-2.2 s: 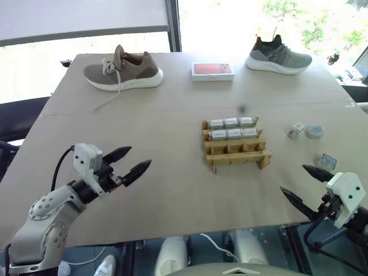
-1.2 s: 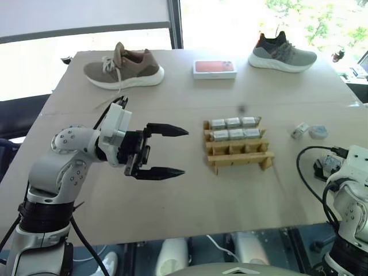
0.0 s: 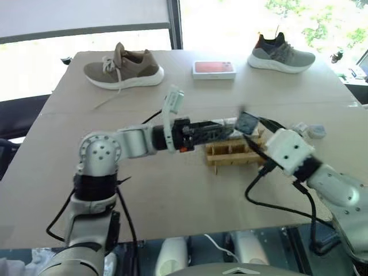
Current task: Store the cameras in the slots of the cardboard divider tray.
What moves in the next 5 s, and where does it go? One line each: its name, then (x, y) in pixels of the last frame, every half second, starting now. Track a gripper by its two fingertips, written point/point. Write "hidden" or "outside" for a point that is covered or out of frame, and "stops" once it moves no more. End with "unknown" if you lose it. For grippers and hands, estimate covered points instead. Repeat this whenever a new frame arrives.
small wrapped silver camera: (247, 123) (229, 125) (228, 130) (227, 137) (224, 147) stops
left gripper: (225, 125)/(234, 130) (235, 119)/(236, 124) (233, 120)/(236, 126) (229, 128)/(237, 139) (230, 137)/(234, 151) (225, 125)/(229, 144) (199, 113)/(207, 135) (174, 129)/(182, 154) (172, 131)/(180, 158) (178, 125)/(186, 153) (176, 125)/(184, 154)
right gripper: (243, 135)/(258, 117) (225, 136)/(241, 111) (240, 145)/(258, 113) (270, 155)/(283, 122) (275, 161)/(285, 127) (282, 164)/(292, 131) (289, 161)/(299, 129) (291, 150)/(305, 120) (295, 129)/(319, 114) (295, 128)/(319, 125) (293, 127)/(312, 128)

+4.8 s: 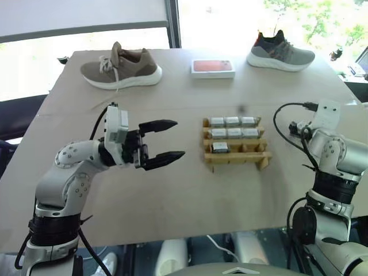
small wrapped silver camera: (299, 131) hidden (299, 121) (235, 140) (237, 144) (239, 149) (240, 151) (238, 151) (237, 151) (235, 150) (239, 151)
small wrapped silver camera: hidden hidden hidden hidden hidden hidden hidden hidden (303, 117) (253, 113) (208, 122)
left gripper: (178, 123)/(185, 152) (174, 127)/(183, 156) (171, 130)/(181, 158) (164, 140)/(173, 167) (163, 140)/(172, 168) (161, 140)/(172, 168) (163, 137)/(175, 165) (170, 131)/(182, 154) (176, 124)/(190, 143) (196, 119)/(206, 127) (213, 116)/(216, 118)
right gripper: (293, 128)/(313, 128) (292, 127)/(309, 129) (294, 122)/(311, 121) (235, 147)/(236, 134) (240, 146)/(241, 130) (245, 146)/(246, 125) (262, 130)/(272, 105) (277, 127)/(287, 107) (291, 124)/(303, 109) (246, 121)/(257, 105) (202, 133)/(209, 111)

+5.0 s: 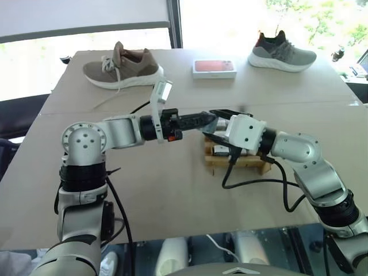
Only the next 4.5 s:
small wrapped silver camera: (208, 122) (239, 130) (265, 145) (258, 147) (259, 147) (261, 148) (260, 147) (262, 147) (261, 147) (258, 147)
left gripper: (213, 116)/(216, 118) (241, 122)/(248, 130) (265, 136)/(273, 149) (261, 136)/(266, 153) (262, 129)/(269, 152) (259, 139)/(264, 153) (260, 139)/(260, 152) (262, 140)/(262, 152) (270, 130)/(277, 151) (194, 105)/(210, 118)
right gripper: (202, 133)/(209, 111) (261, 143)/(270, 116) (308, 155)/(318, 122) (307, 157)/(318, 126) (303, 158)/(315, 128) (300, 163)/(312, 134) (301, 162)/(316, 134) (298, 163)/(315, 135) (297, 163)/(312, 136) (305, 162)/(325, 140)

